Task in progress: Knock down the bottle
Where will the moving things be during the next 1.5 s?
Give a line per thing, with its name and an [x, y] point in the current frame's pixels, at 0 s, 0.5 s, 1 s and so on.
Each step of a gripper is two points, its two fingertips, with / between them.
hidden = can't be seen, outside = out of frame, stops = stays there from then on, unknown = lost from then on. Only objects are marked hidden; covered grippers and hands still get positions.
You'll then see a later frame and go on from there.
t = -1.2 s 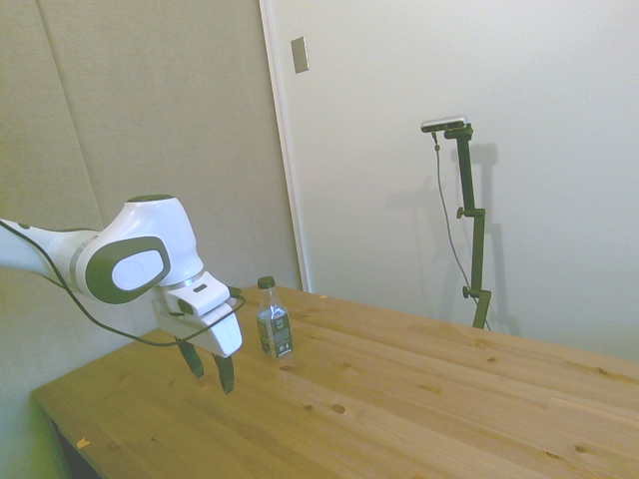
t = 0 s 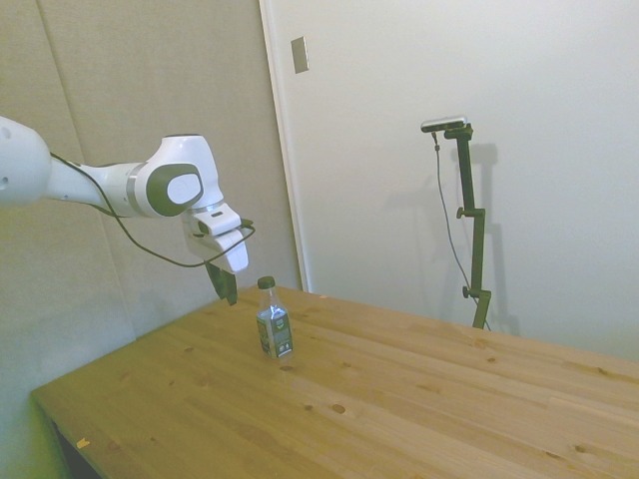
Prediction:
robot gripper: [223, 298]/[233, 305] [236, 300]/[240, 304] [247, 304]/[251, 309] [258, 298]/[262, 302]

